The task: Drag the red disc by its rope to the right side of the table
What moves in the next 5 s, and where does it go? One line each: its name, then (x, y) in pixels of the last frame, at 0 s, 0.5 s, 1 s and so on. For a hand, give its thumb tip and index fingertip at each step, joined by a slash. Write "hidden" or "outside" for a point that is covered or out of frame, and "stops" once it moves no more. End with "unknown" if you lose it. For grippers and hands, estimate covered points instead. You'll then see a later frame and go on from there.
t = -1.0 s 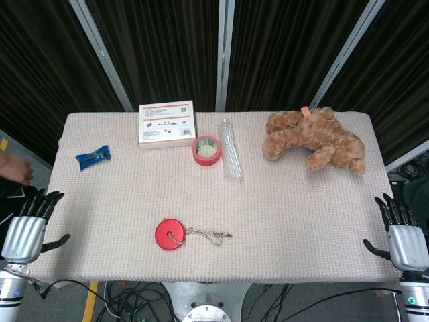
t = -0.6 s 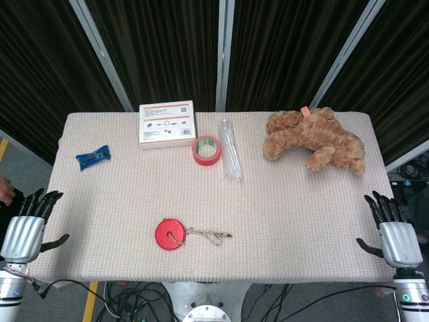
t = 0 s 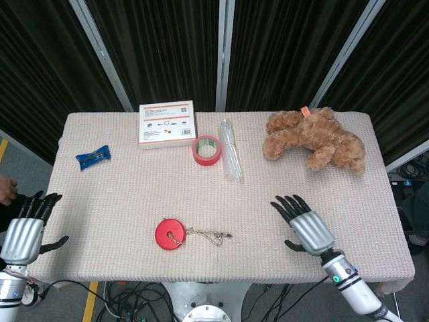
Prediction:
red disc: (170, 234) (170, 234) (170, 234) (170, 234) (170, 234) (170, 234) (171, 234) (180, 233) (226, 225) (278, 216) (294, 215)
beige braided rope: (203, 236) (203, 236) (203, 236) (203, 236) (203, 236) (203, 235) (204, 234) (212, 231) (261, 215) (323, 209) (350, 205)
left robot hand: (68, 237)/(62, 195) (64, 238)/(56, 197) (60, 239)/(51, 197) (59, 239)/(49, 197) (58, 239)/(48, 197) (58, 239)/(49, 198) (59, 239)/(49, 198) (60, 239)/(50, 198) (63, 240)/(55, 198) (64, 240)/(58, 199) (65, 240)/(58, 199)
right robot hand: (285, 241)/(271, 203) (232, 242)/(210, 210) (219, 248)/(200, 224) (216, 248)/(201, 230) (217, 244)/(206, 230) (217, 239)/(208, 227) (217, 235)/(210, 225) (226, 231)/(220, 221) (282, 212)/(280, 202) (356, 205)/(357, 195) (396, 204)/(395, 193)
human hand: (15, 187)/(12, 201) outside outside (5, 158)/(3, 166) outside outside (5, 154)/(3, 161) outside outside outside outside

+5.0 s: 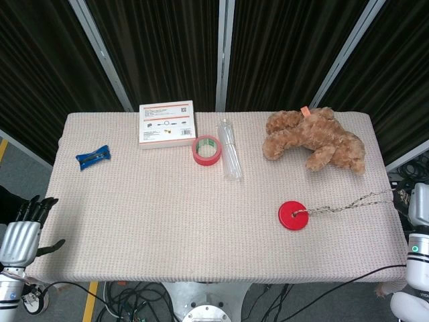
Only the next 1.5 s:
beige braided rope: (350, 205) (338, 199) (311, 204) (311, 211)
right robot hand: (396, 204)/(395, 193) (357, 189)/(356, 177) (304, 201)/(302, 188) (311, 214)/(304, 168)

